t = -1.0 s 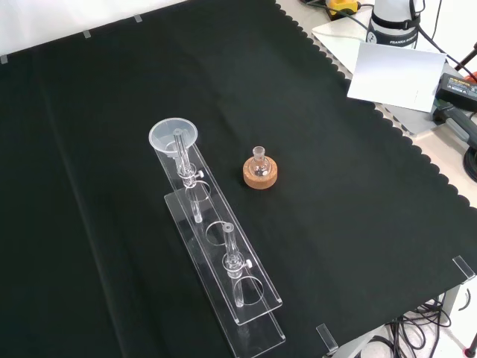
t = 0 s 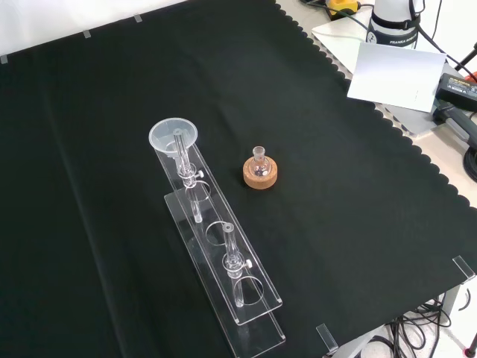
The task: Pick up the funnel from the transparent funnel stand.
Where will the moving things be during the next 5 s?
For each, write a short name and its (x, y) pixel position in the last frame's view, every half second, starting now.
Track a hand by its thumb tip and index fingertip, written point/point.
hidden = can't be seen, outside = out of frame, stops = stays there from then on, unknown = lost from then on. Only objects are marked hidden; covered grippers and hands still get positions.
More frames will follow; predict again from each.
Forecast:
five-fingered robot hand: outside outside outside (205, 24)/(143, 14) (206, 62)/(142, 50) (213, 92)/(146, 84) (216, 111)/(146, 106) (216, 124)/(144, 122) (214, 137)/(141, 138) (213, 146)/(141, 150) (211, 148)/(141, 154)

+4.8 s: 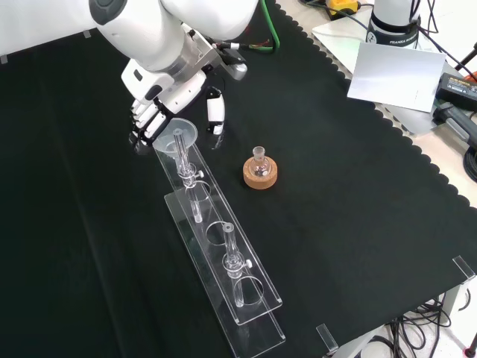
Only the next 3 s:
translucent plastic funnel: (174, 139) (174, 139) (174, 139) (175, 138) (175, 121) (181, 98) (194, 72)
five-fingered robot hand: (212, 148)/(142, 154) (210, 148)/(140, 154) (206, 151)/(139, 157) (203, 151)/(139, 154) (202, 137)/(139, 135) (207, 116)/(145, 110) (220, 92)/(157, 81)

